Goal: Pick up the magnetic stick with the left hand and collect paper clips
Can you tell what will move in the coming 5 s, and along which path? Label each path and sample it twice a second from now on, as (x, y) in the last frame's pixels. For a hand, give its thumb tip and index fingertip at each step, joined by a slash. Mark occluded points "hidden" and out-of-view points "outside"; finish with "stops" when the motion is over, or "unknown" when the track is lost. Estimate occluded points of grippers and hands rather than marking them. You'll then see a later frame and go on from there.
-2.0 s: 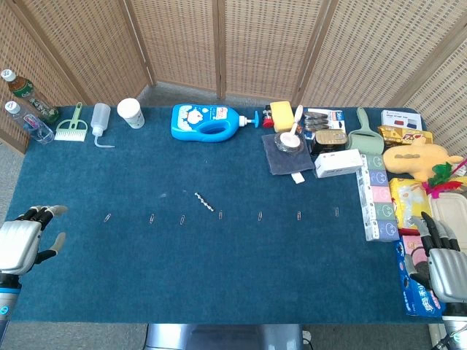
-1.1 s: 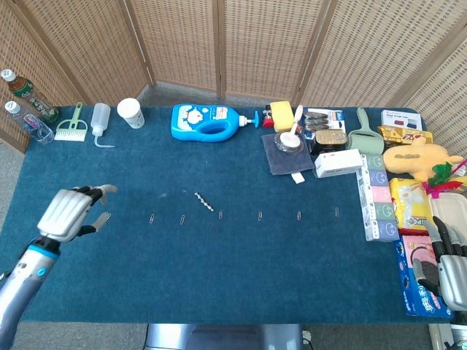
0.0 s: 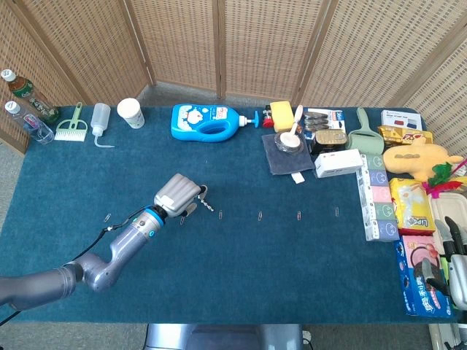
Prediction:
silver beaded magnetic stick: (204, 202) (204, 202) (204, 202) (204, 202) (204, 202) (204, 202) (204, 202) (201, 200) (196, 196) (182, 188) (143, 191)
left robot hand: (196, 204)/(202, 198) (204, 210)/(210, 201) (206, 210)/(212, 202) (208, 211)/(213, 204) (211, 210)/(215, 205) (211, 209)/(214, 205) (210, 209)/(213, 204) (206, 207)/(209, 202) (202, 202)/(205, 198) (187, 192)/(189, 187) (144, 195)/(146, 190)
right robot hand: (425, 259)/(436, 220) (431, 260)/(442, 222) (434, 261)/(446, 223) (439, 263)/(453, 225) (443, 264)/(457, 226) (445, 265)/(460, 227) (446, 265)/(461, 228) (446, 265)/(461, 228) (445, 265)/(460, 227) (439, 264)/(452, 225) (426, 261)/(437, 222)

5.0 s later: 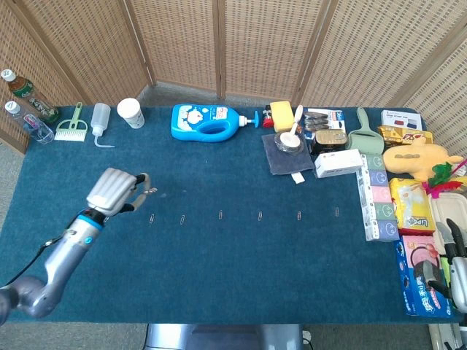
silver beaded magnetic stick: (143, 191) (105, 202) (92, 211) (94, 218) (115, 213) (155, 216) (174, 217) (175, 214) (195, 211) (207, 211) (208, 206)
metal paper clip: (107, 217) (107, 217) (107, 217) (109, 215) (131, 209) (171, 214) (188, 216) (190, 214) (209, 211) (221, 211) (222, 206)
metal paper clip: (182, 219) (182, 219) (182, 219) (182, 219) (182, 219) (182, 219) (182, 219) (188, 215) (208, 211) (219, 212) (220, 207)
left robot hand: (144, 195)/(146, 190) (110, 204)/(111, 198) (96, 213)/(96, 208) (97, 220)/(99, 215) (119, 216)/(120, 210) (158, 219)/(161, 214) (178, 220)/(181, 216) (180, 218)/(182, 214) (199, 215)/(202, 211) (211, 215)/(215, 211) (211, 210)/(215, 205)
right robot hand: (426, 261)/(437, 222) (417, 259)/(425, 221) (413, 258)/(422, 220) (416, 259)/(425, 221) (421, 261)/(432, 223) (425, 263)/(436, 225) (431, 265)/(443, 226) (431, 265)/(444, 227) (432, 267)/(444, 229) (435, 269)/(448, 231) (437, 268)/(450, 231)

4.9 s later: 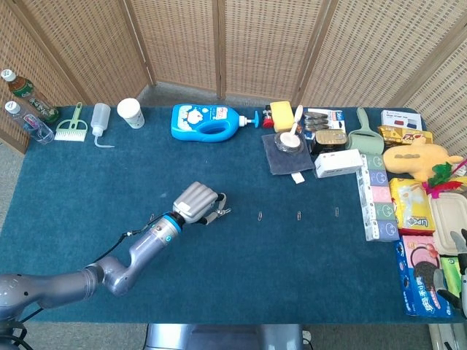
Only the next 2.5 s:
silver beaded magnetic stick: (213, 210) (185, 191) (175, 181) (179, 190) (181, 194) (181, 194)
metal paper clip: (228, 211) (199, 188) (188, 177) (188, 181) stops
metal paper clip: (225, 211) (197, 190) (186, 178) (184, 181) stops
metal paper clip: (223, 214) (196, 190) (184, 178) (183, 181) stops
left robot hand: (217, 214)/(220, 209) (190, 193)/(193, 189) (176, 180)/(180, 172) (172, 181)/(182, 158) (147, 187)/(156, 155) (86, 214)/(88, 181)
right robot hand: (438, 269)/(452, 232) (432, 266)/(445, 228) (427, 264)/(440, 226) (425, 263)/(437, 225) (421, 260)/(432, 222) (407, 255)/(414, 218)

